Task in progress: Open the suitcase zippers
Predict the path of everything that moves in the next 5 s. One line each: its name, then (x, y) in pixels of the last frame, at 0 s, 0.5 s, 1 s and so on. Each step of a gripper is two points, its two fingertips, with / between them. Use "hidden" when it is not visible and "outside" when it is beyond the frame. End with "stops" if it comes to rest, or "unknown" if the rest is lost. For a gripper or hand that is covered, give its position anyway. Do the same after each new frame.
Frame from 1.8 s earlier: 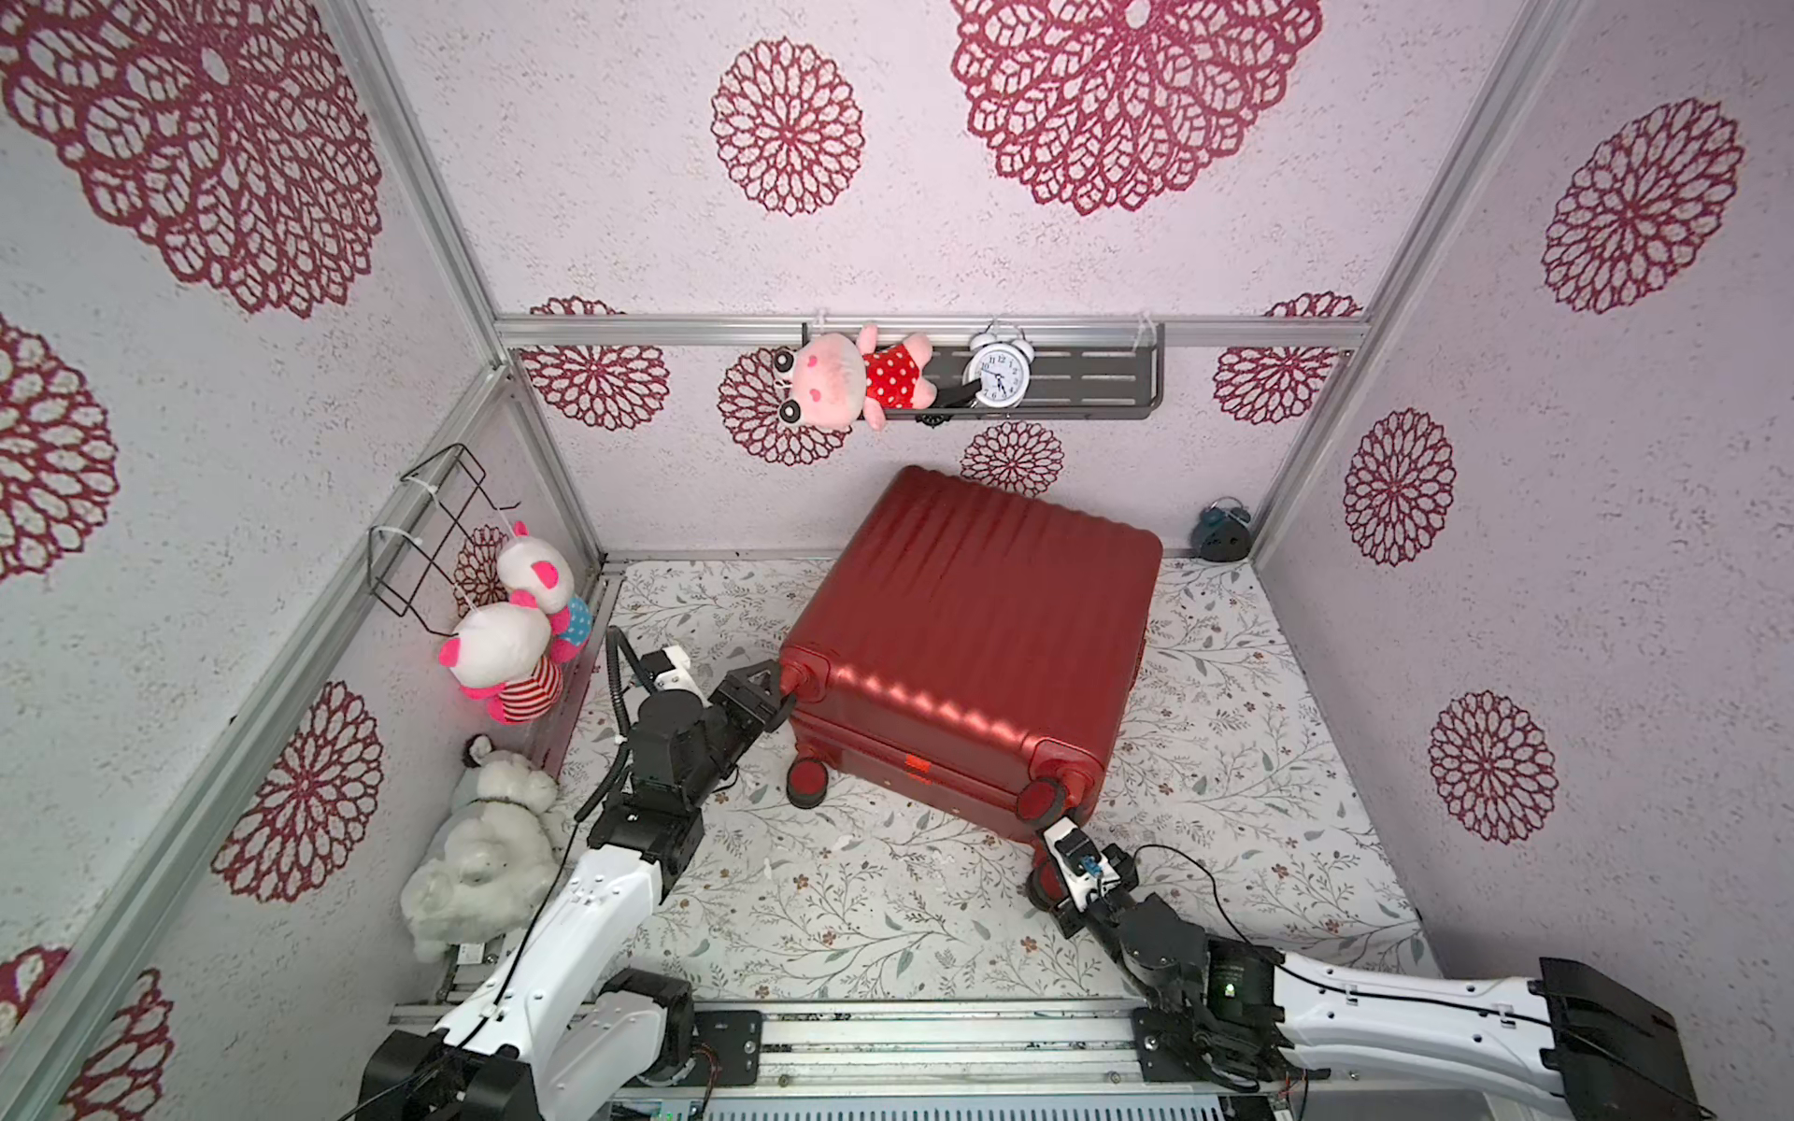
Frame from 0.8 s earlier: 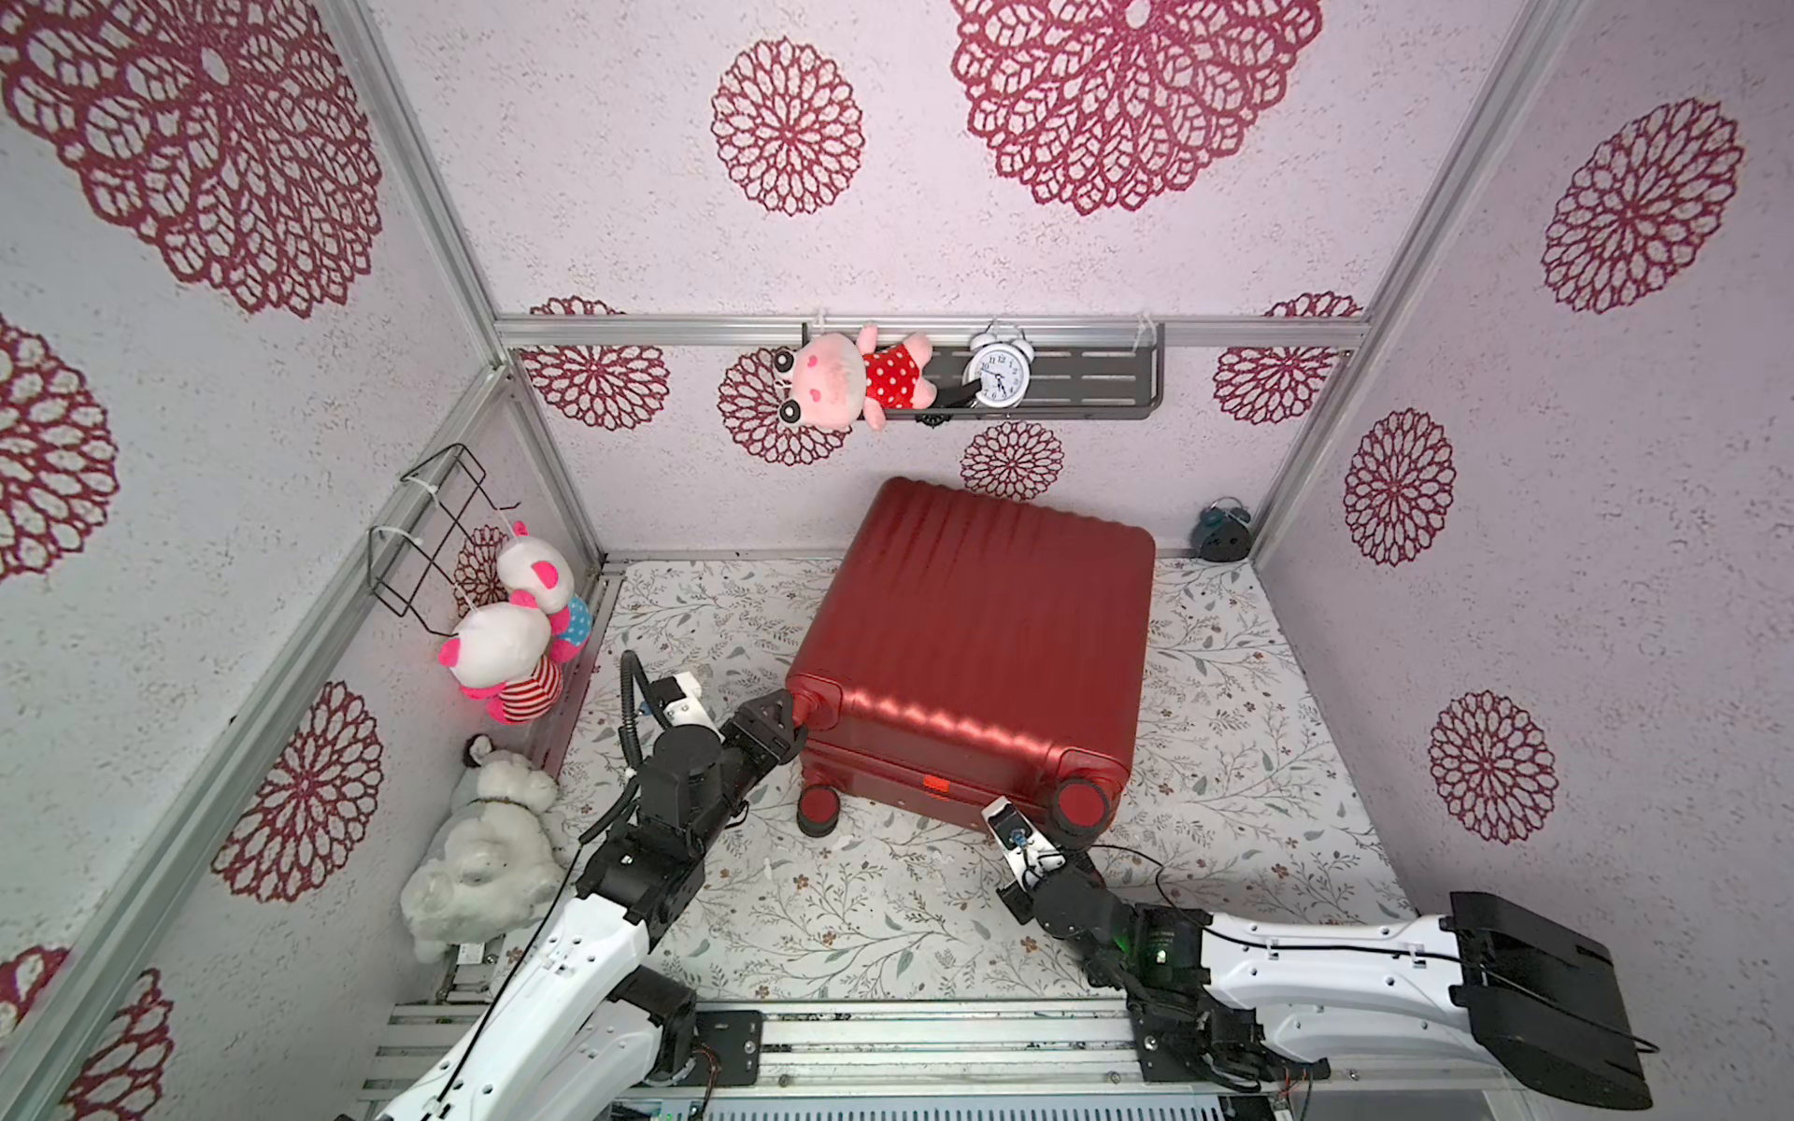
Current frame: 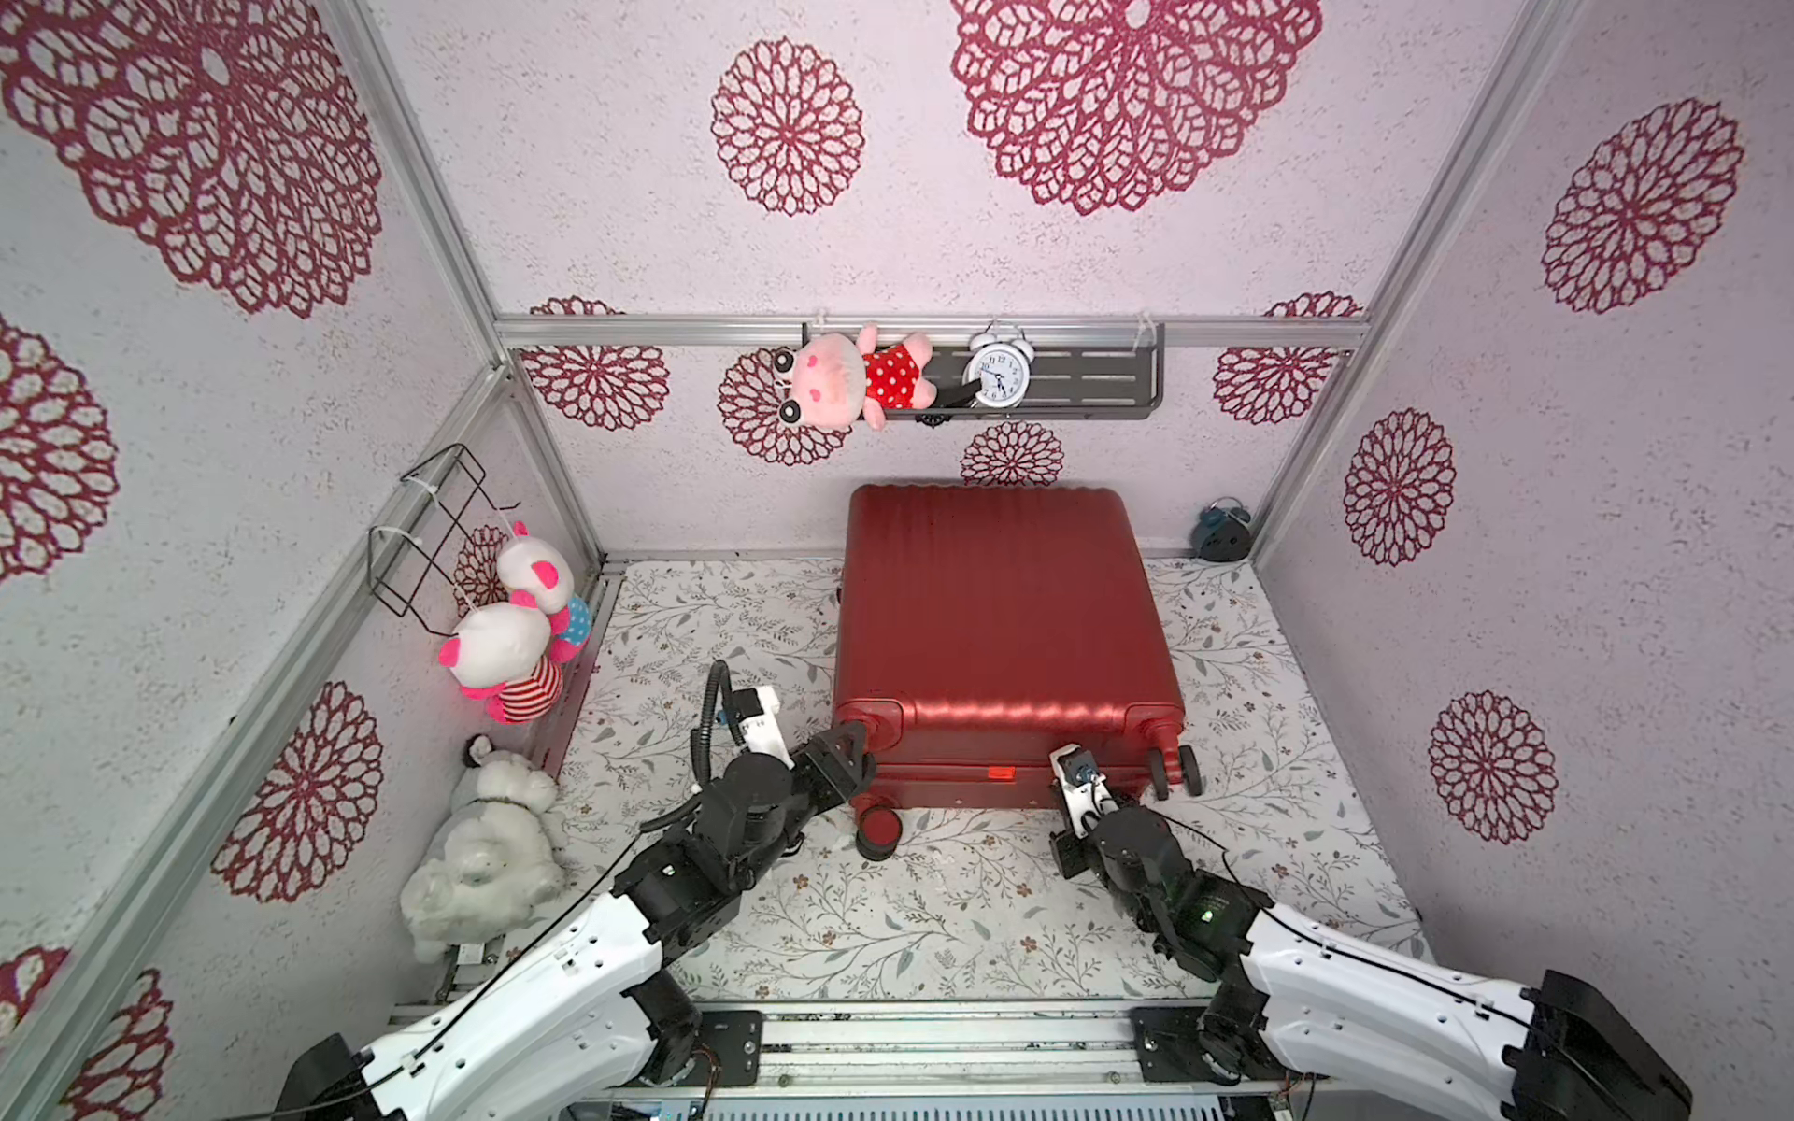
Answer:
red hard-shell suitcase: (1006, 650) (1048, 645) (1065, 645) (1071, 646) (1071, 651) (1058, 666) (1052, 671) stops
robot's left gripper: (840, 745)/(865, 731) (926, 751)/(956, 743) (946, 752)/(978, 745) (951, 755)/(982, 749) (957, 758)/(987, 751) (925, 777)/(983, 771) (845, 779)/(875, 770) (886, 816)/(898, 811) stops
robot's right gripper: (1051, 789)/(1054, 788) (1057, 790)/(1059, 788) (1034, 797)/(1037, 795) (994, 806)/(997, 805) (967, 811)/(969, 809) (954, 842)/(956, 840) (947, 849)/(949, 847) (941, 859)/(943, 857) (934, 861)/(937, 859) (911, 848)/(913, 846) (907, 844)/(910, 842)

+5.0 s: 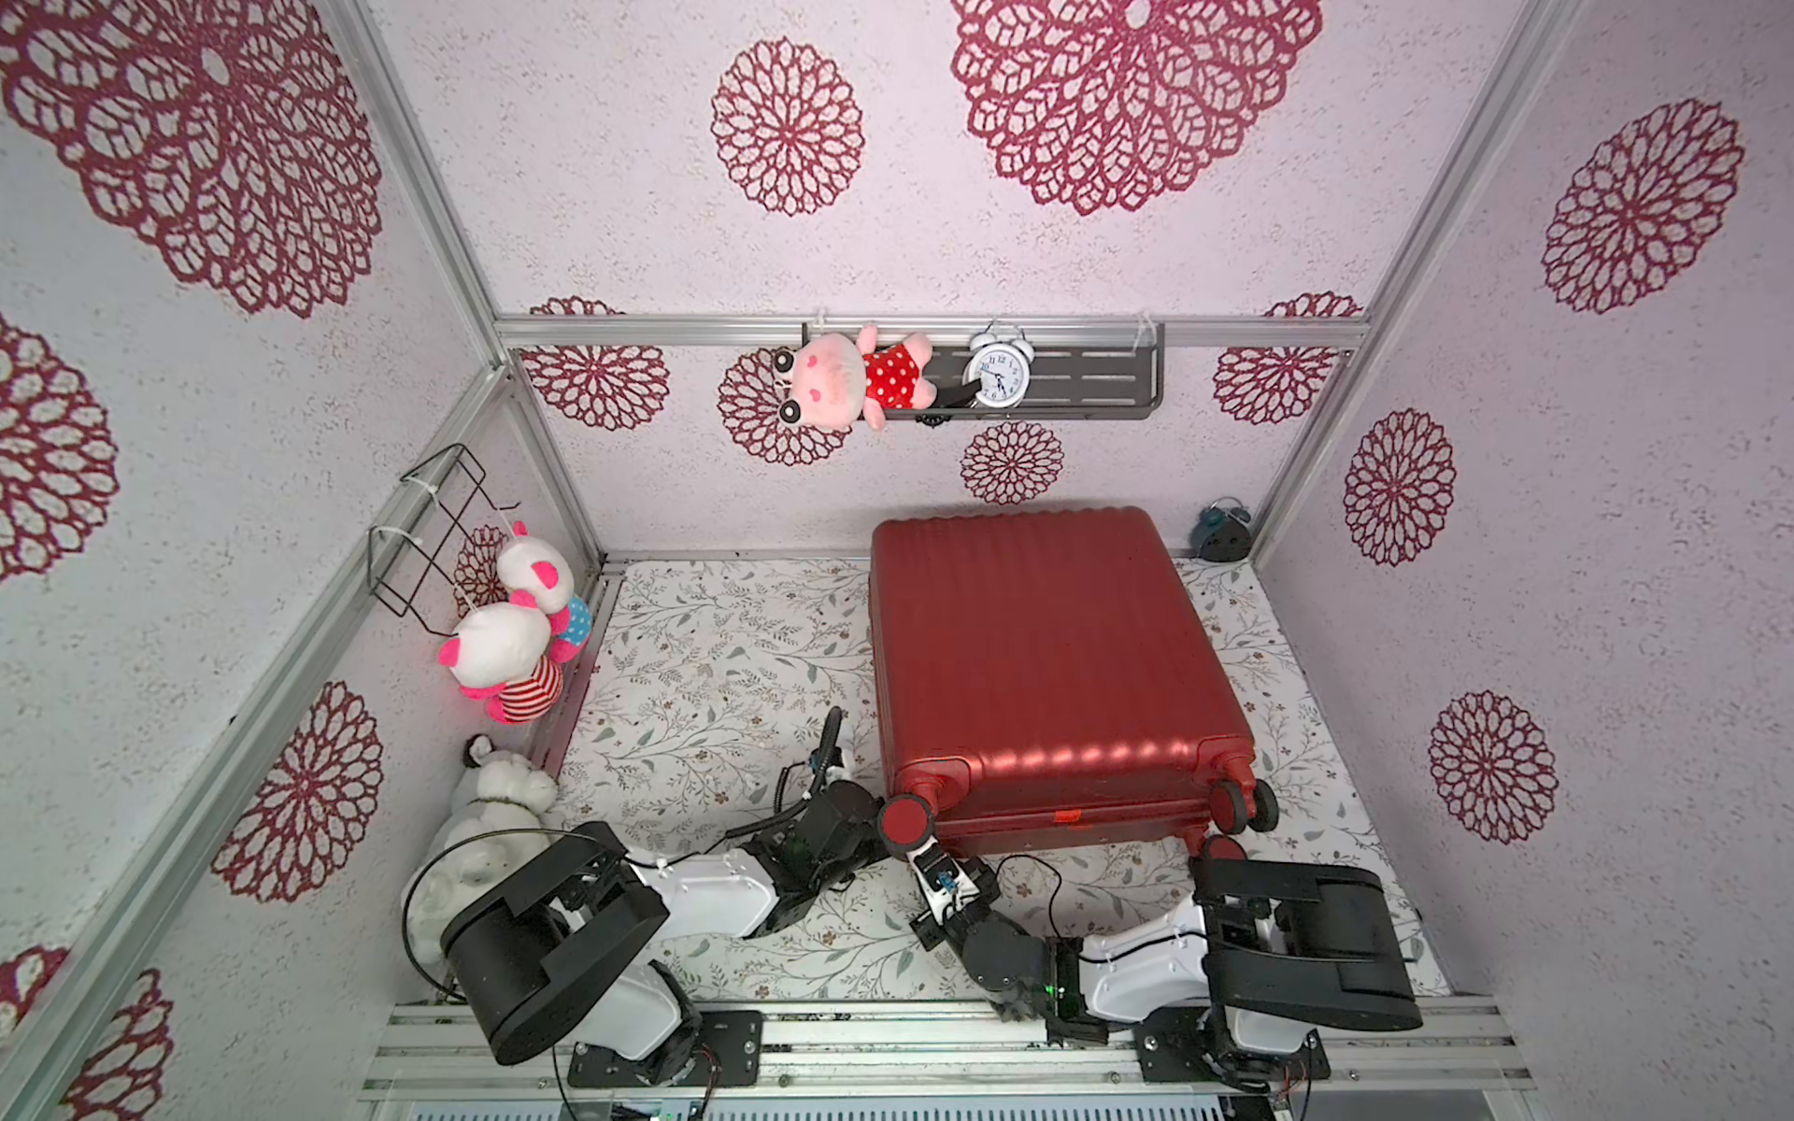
robot's left gripper: (896, 817)/(903, 814) (885, 814)/(893, 811) (854, 794)/(864, 790) (849, 774)/(858, 771) (871, 774)/(878, 772) (857, 776)/(864, 773) (818, 782)/(847, 774) (772, 778)/(831, 759) (792, 769)/(858, 753) (808, 766)/(875, 753) (821, 762)/(888, 751)
robot's right gripper: (907, 844)/(910, 842) (896, 832)/(898, 830) (887, 828)/(889, 826) (886, 828)/(888, 826) (886, 825)/(888, 823) (865, 836)/(882, 824) (902, 900)/(937, 869) (977, 880)/(1034, 849) (1027, 829)/(1095, 804) (1124, 794)/(1218, 786) (1162, 798)/(1257, 804)

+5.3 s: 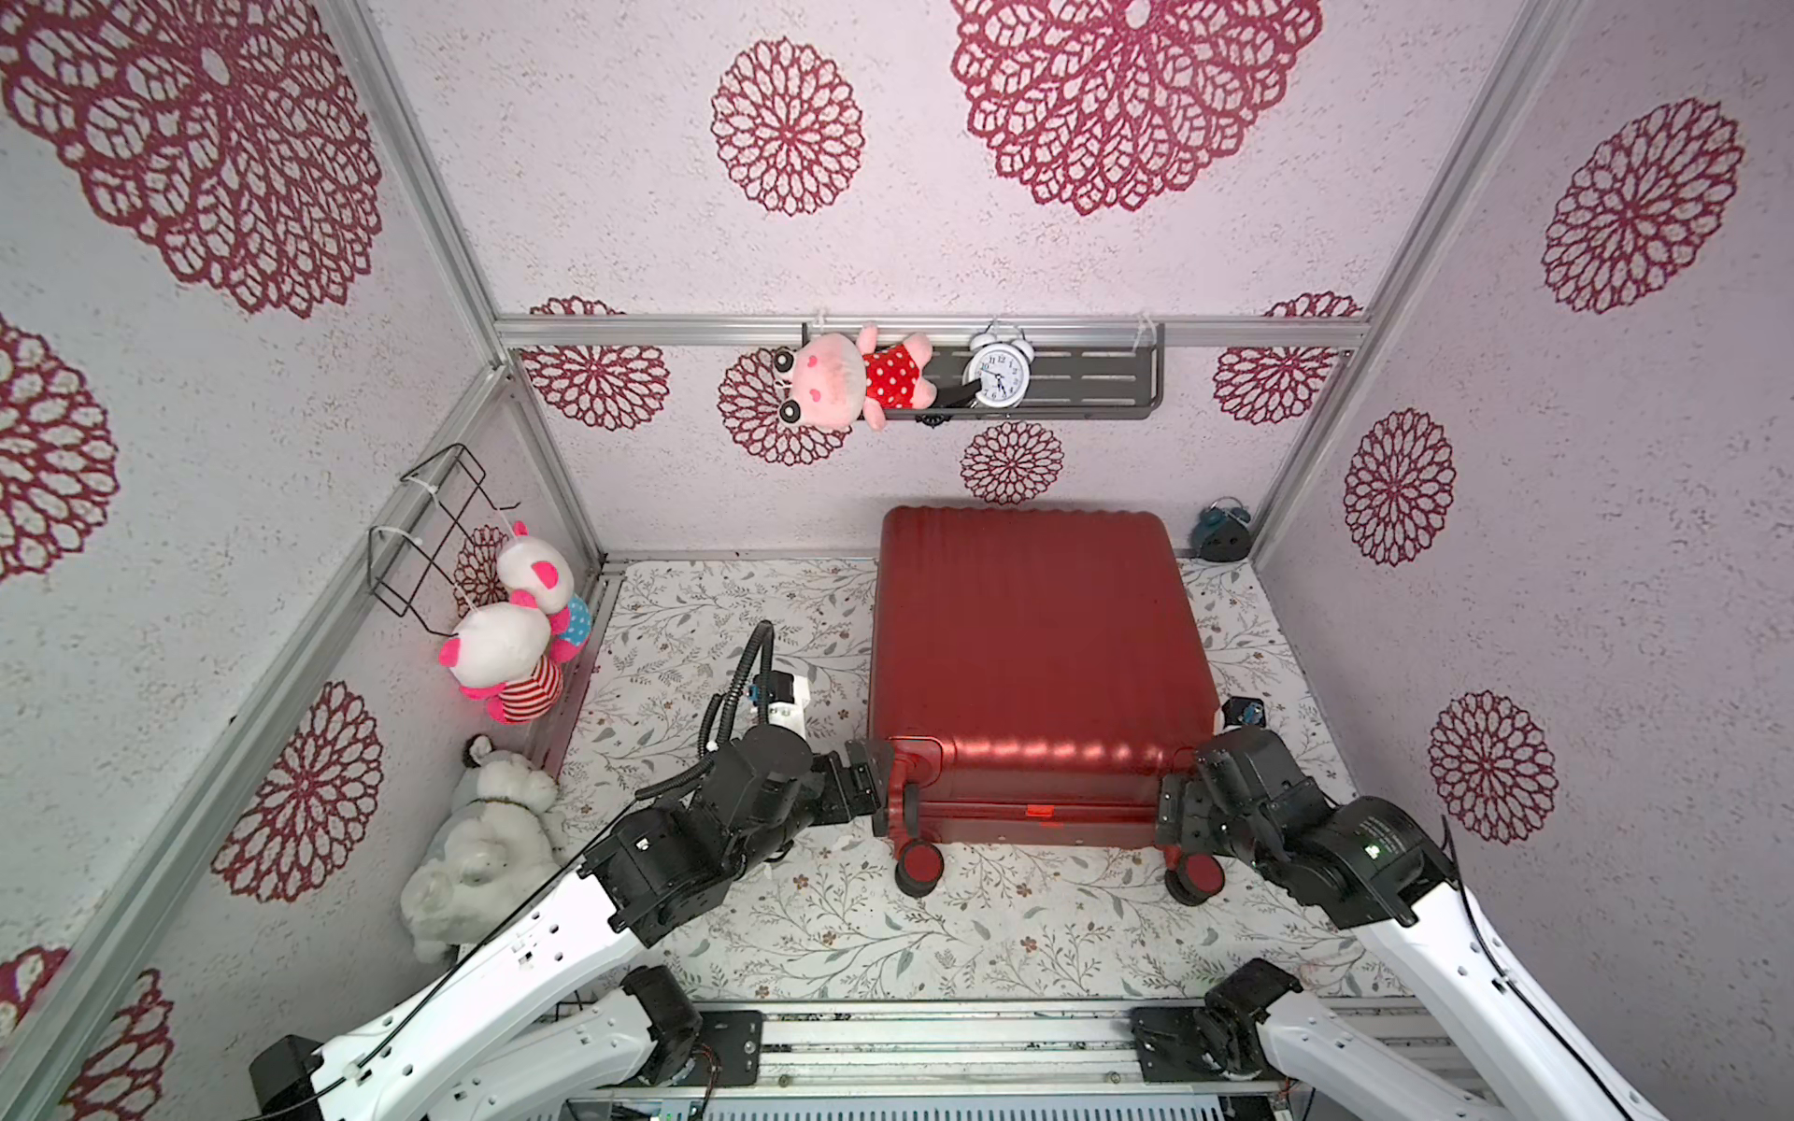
red hard-shell suitcase: (1043, 681) (1040, 681) (1052, 681) (1108, 677) (1127, 645) (1121, 605) (1075, 595) (1005, 596) (949, 621) (930, 647) (923, 652)
robot's left gripper: (821, 760)/(890, 749) (842, 740)/(914, 734) (875, 723)/(939, 715) (921, 697)/(983, 689) (967, 692)/(1028, 684) (939, 747)/(1001, 752) (831, 736)/(892, 732) (783, 677)/(844, 664) (706, 672)/(765, 648) (686, 692)/(745, 662) (661, 722)/(720, 688)
robot's right gripper: (1162, 798)/(1247, 808) (1184, 802)/(1229, 806) (1201, 795)/(1247, 799) (1253, 776)/(1305, 780) (1307, 711)/(1364, 717) (1207, 614)/(1248, 619) (1149, 594)/(1178, 598) (1029, 611)/(1057, 605) (957, 701)/(1009, 665) (986, 743)/(1040, 703) (993, 737)/(1054, 722)

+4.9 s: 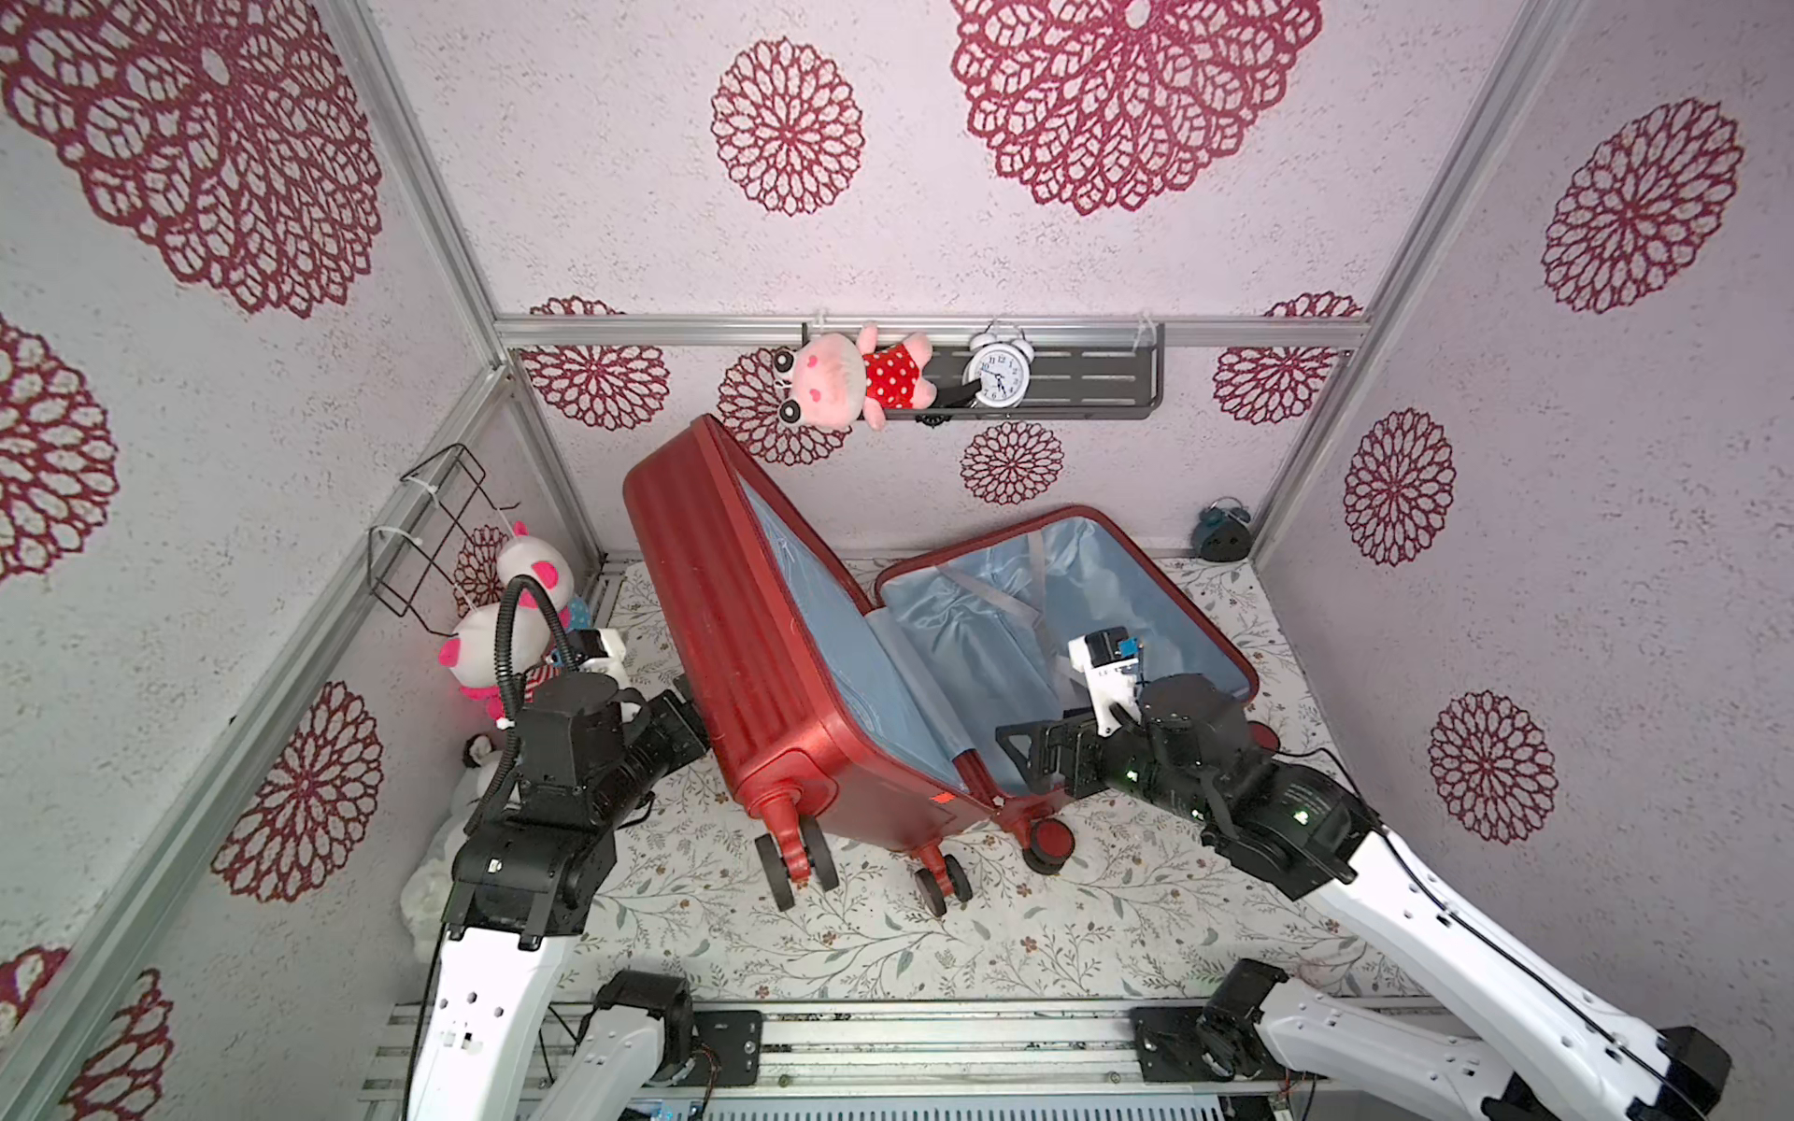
red hard-shell suitcase: (925, 650) (917, 659) (931, 661) (984, 670) (1006, 692) (975, 685) (947, 687) stops
robot's left gripper: (670, 710)/(728, 677) (645, 737)/(704, 699) (651, 735)/(707, 696) (660, 729)/(715, 690) (624, 684)/(672, 640) (624, 704)/(676, 662) (640, 735)/(693, 691) (611, 747)/(673, 702) (669, 745)/(732, 709) (644, 712)/(718, 696) (627, 701)/(699, 685)
robot's right gripper: (1003, 730)/(1066, 713) (951, 717)/(1003, 711) (943, 726)/(955, 725) (994, 728)/(1004, 728) (1011, 698)/(1021, 701) (977, 685)/(987, 688) (925, 690)/(950, 695) (966, 708)/(1035, 705) (1116, 708)/(1195, 717) (1192, 718)/(1268, 741) (1196, 689)/(1272, 709)

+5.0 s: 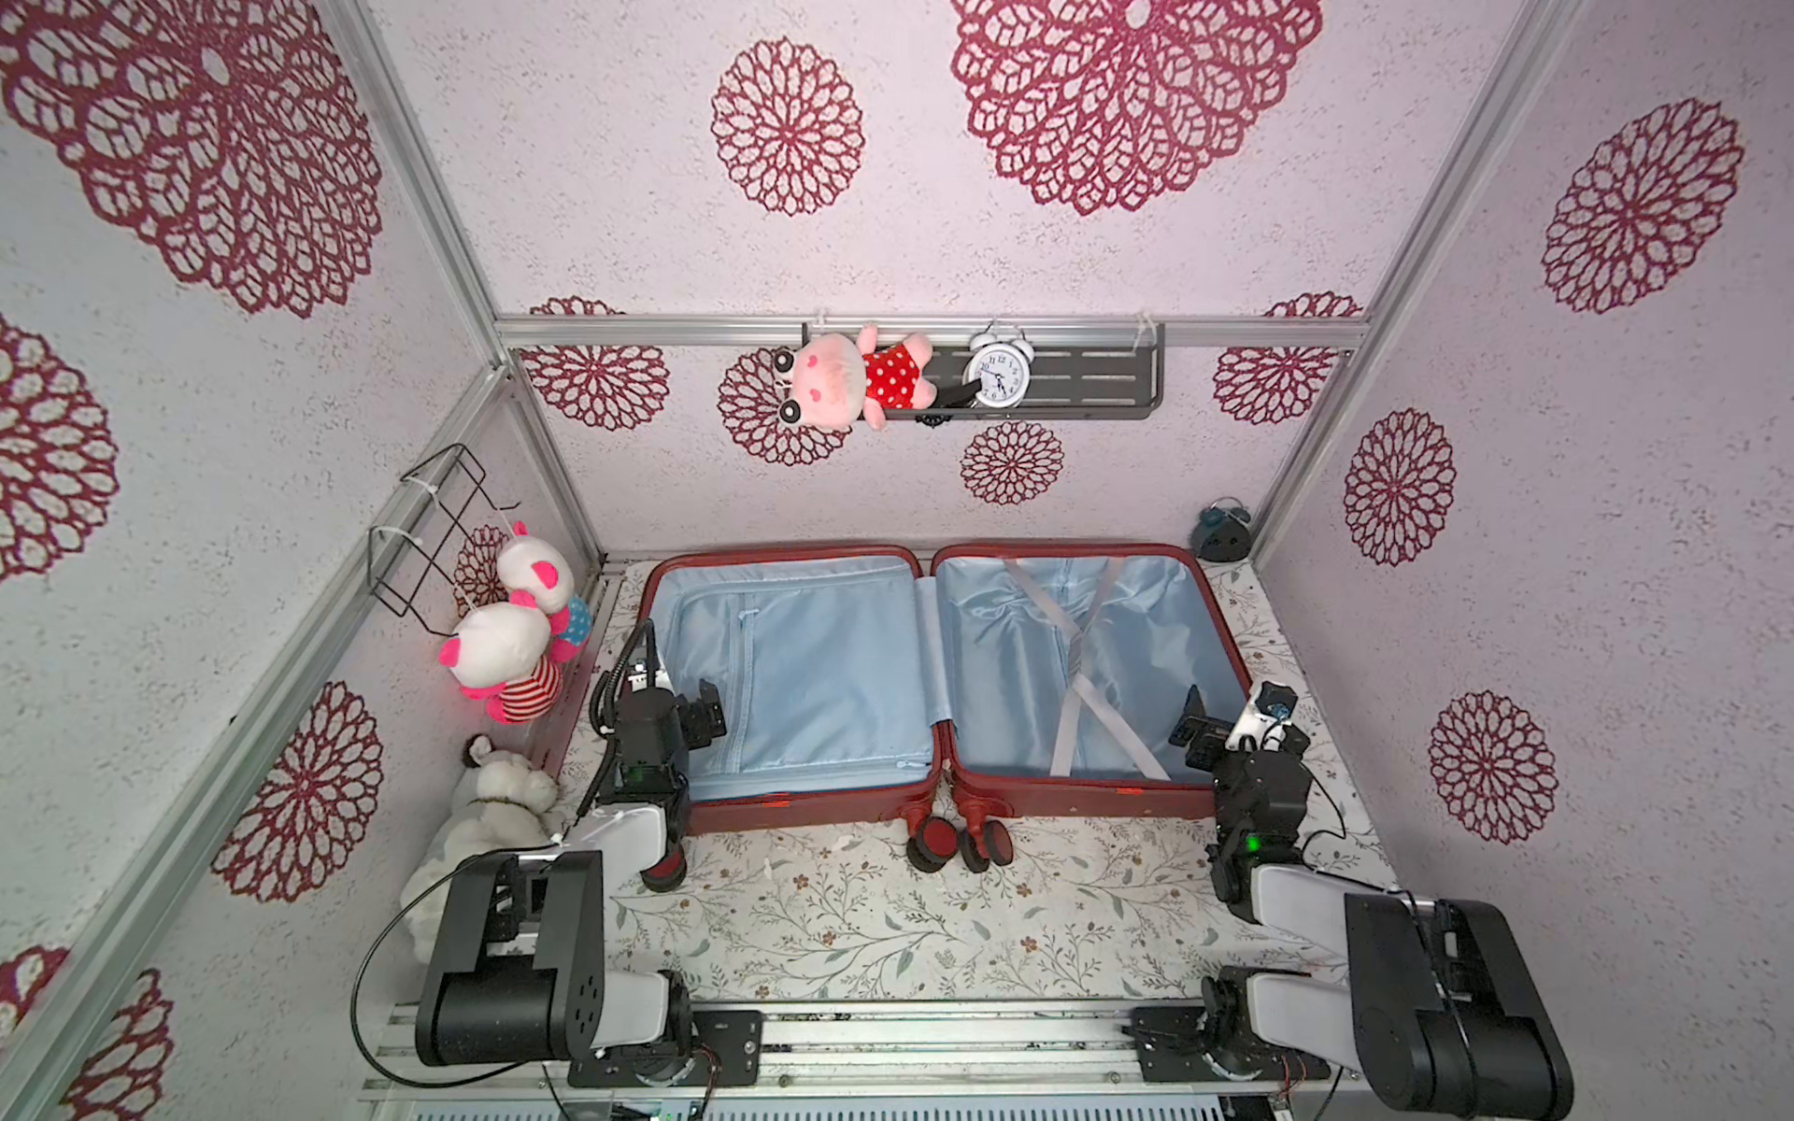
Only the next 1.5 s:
robot's right gripper: (1196, 689)/(1272, 709) (1177, 681)/(1252, 693) (1166, 674)/(1239, 683) (1163, 676)/(1237, 684)

